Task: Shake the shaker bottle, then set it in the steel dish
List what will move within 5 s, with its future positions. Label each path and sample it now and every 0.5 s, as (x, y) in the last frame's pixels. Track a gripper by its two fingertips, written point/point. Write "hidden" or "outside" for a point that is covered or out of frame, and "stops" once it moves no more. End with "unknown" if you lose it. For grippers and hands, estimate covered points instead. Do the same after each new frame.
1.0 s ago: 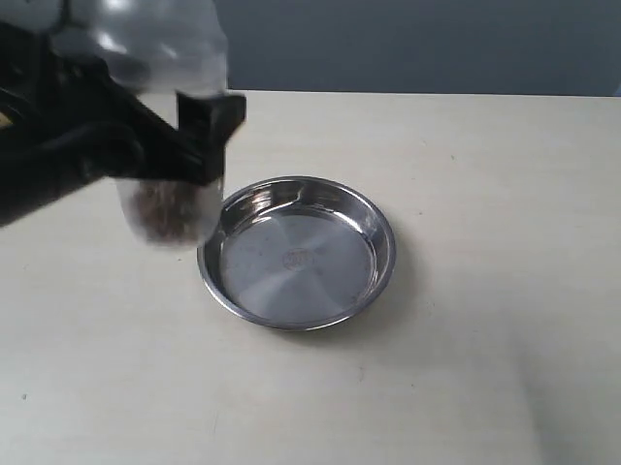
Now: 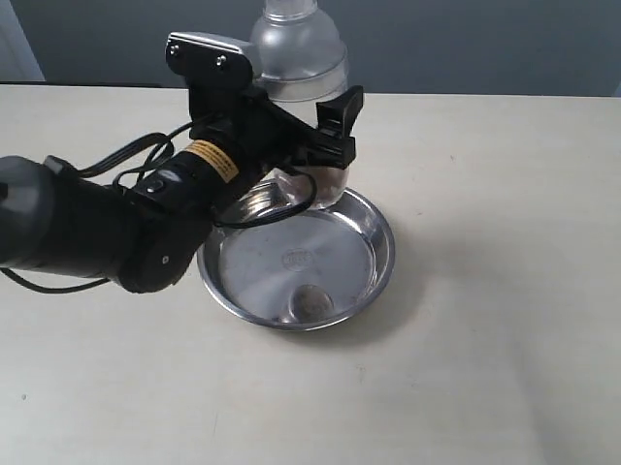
clear plastic shaker bottle: (305, 103) (296, 143) (295, 183) (297, 189) (300, 191) (298, 192) (308, 203) (306, 208) (300, 206) stops
robot's left gripper: (289, 72)/(363, 88) (282, 121)/(350, 140) (282, 163)/(345, 184) (283, 164)/(345, 186) (292, 166)/(353, 191) (289, 156)/(356, 184) (270, 151)/(344, 183) (291, 105)/(369, 152) outside/(223, 12) outside outside

